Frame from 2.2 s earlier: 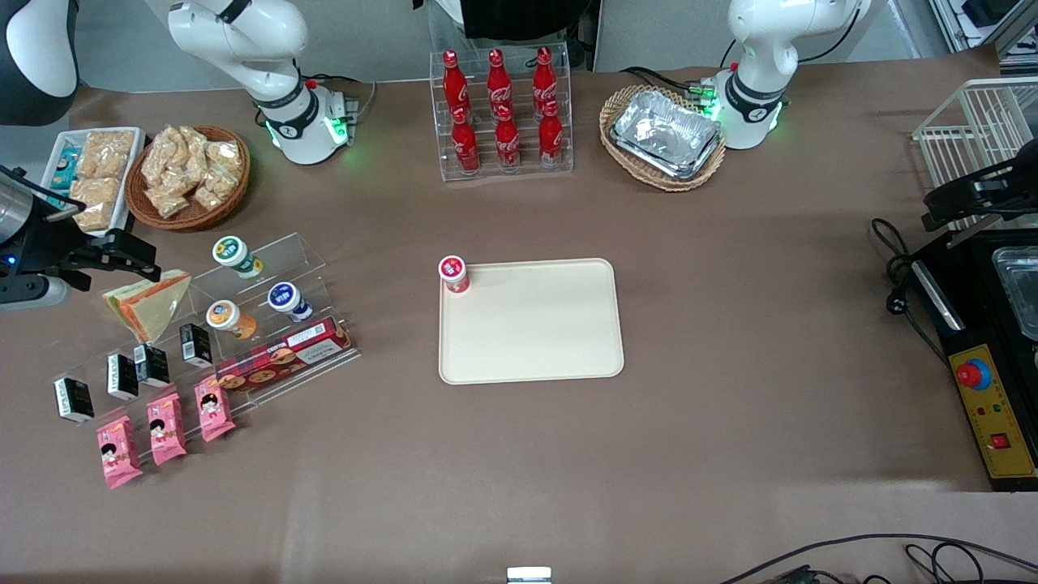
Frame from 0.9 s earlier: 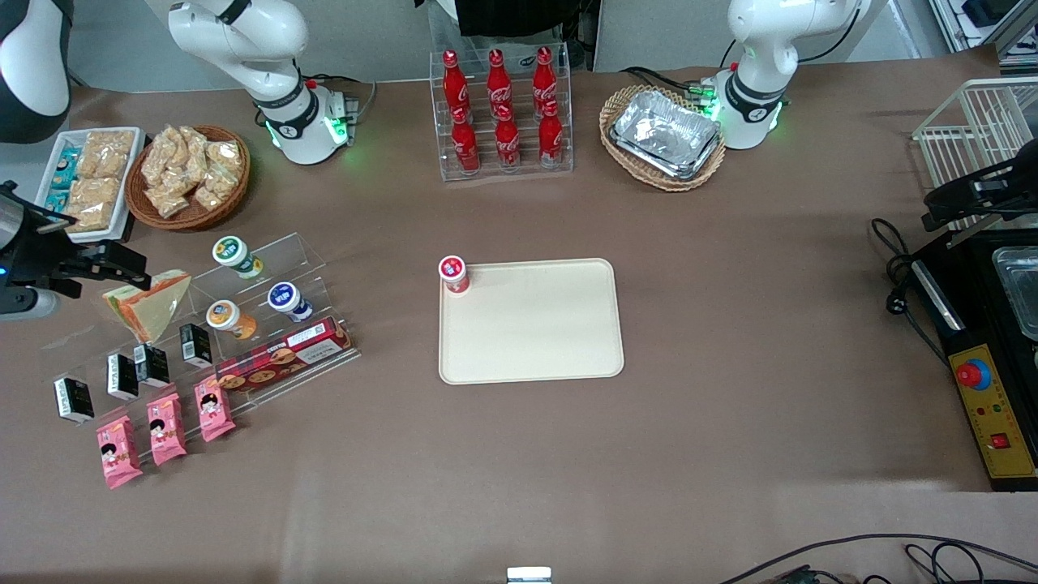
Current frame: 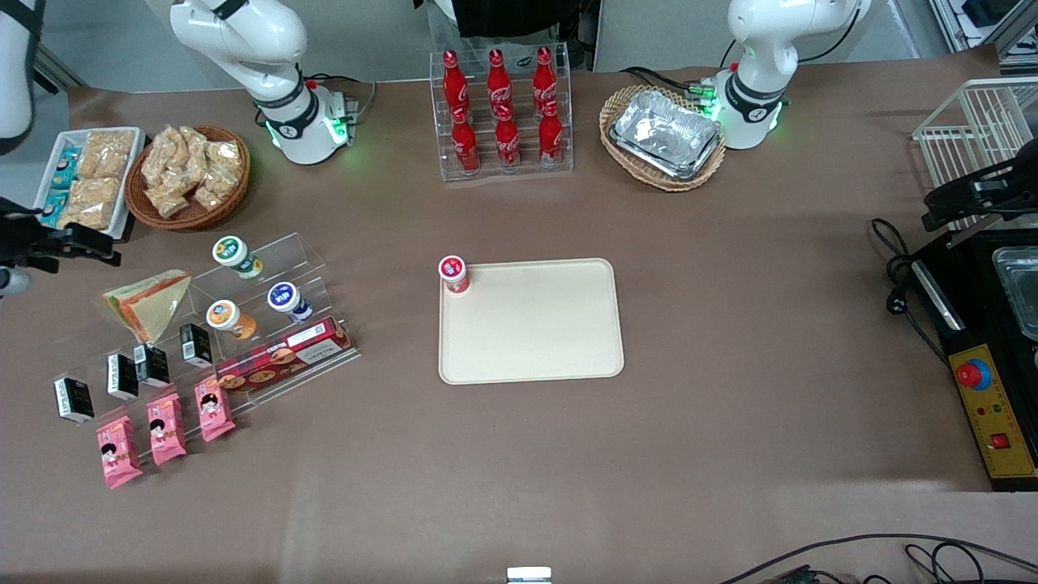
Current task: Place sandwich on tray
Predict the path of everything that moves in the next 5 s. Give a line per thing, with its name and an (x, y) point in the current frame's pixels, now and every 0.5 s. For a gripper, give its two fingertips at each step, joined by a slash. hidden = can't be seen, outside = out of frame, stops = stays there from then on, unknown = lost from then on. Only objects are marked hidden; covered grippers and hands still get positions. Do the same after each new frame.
wrapped triangular sandwich: (148, 302) (148, 302) (148, 302) (148, 302) (148, 302) (149, 302) (143, 304) (112, 304) (154, 291) (282, 273) (415, 293)
gripper: (60, 267)/(116, 261) (75, 270)/(127, 263) (91, 278)/(141, 273) (109, 280)/(154, 283) (122, 283)/(164, 292) (136, 292)/(166, 302) (140, 299)/(160, 306) (100, 296)/(121, 304) (142, 281)/(160, 297) (271, 264)/(283, 281) (406, 280)/(413, 299)

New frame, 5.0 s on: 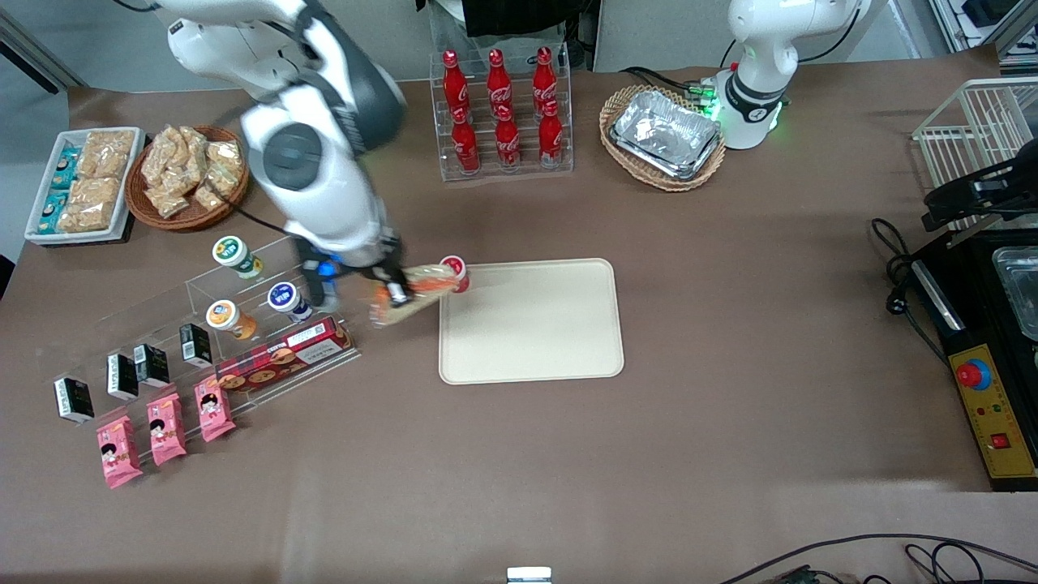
wrapped triangular sandwich: (414, 292) (466, 317) (518, 342) (518, 347) stops
gripper: (403, 279)/(411, 299) (495, 313)/(498, 332) (514, 333)/(515, 351) (516, 336)/(515, 354) (514, 340)/(512, 358) (516, 341)/(511, 372) (517, 340)/(514, 381) (491, 310)/(493, 355) (357, 291)/(390, 333) (204, 303)/(259, 323) (115, 298)/(175, 300)

